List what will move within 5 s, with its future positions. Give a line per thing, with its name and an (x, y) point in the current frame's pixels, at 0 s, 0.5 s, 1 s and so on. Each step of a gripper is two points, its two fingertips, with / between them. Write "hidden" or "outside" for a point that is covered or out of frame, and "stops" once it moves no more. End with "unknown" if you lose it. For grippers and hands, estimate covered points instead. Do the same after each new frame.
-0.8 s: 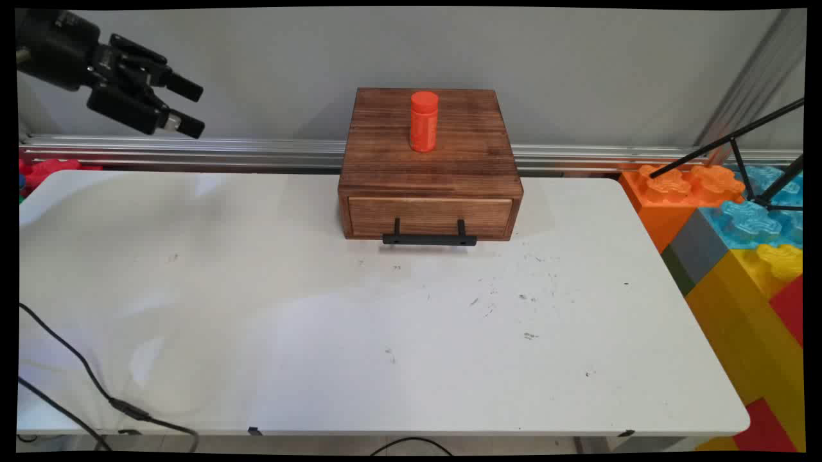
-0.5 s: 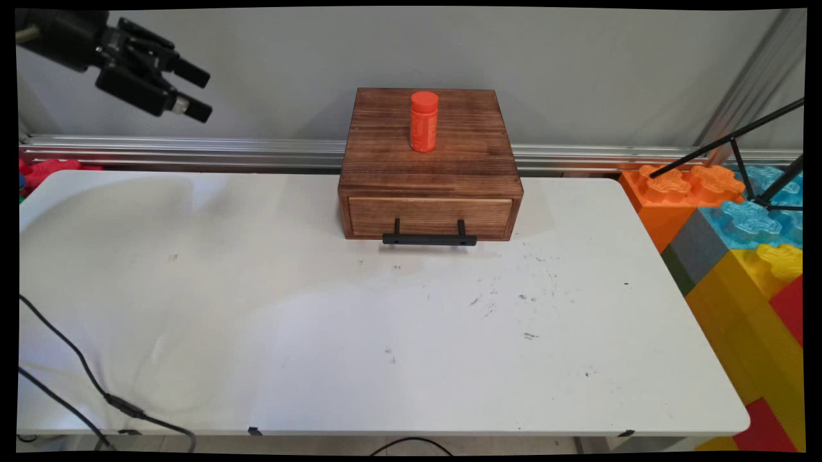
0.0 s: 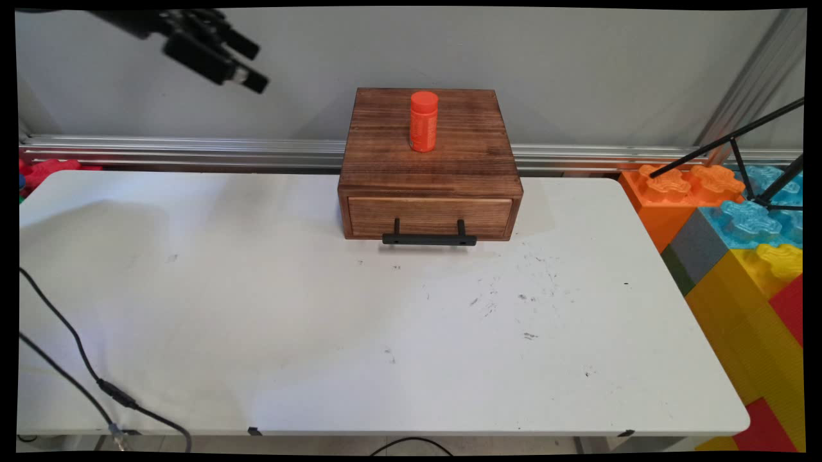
black robot gripper: (265, 86)/(256, 54) (352, 121)/(338, 85) (406, 179)/(392, 138) (422, 226)/(415, 186) (426, 247)/(420, 208) (428, 262)/(422, 224) (428, 272)/(423, 233) (429, 276)/(424, 236) (432, 279)/(426, 238) (434, 283)/(428, 242) (434, 293)/(428, 250)

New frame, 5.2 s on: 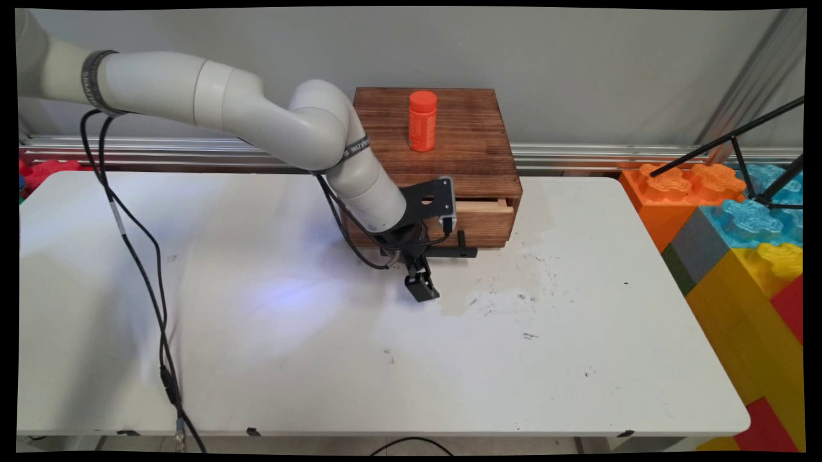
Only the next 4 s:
wooden drawer with black handle: (429, 185) (430, 193) (430, 201) (432, 214) (432, 225) (433, 235) (434, 246) (435, 259) (437, 269)
black robot gripper: (434, 296)/(428, 253) (429, 309)/(424, 264) (430, 323)/(425, 276) (434, 343)/(427, 293) (437, 361)/(429, 308) (438, 378)/(430, 322) (438, 397)/(430, 339) (440, 416)/(432, 355) (439, 435)/(432, 371)

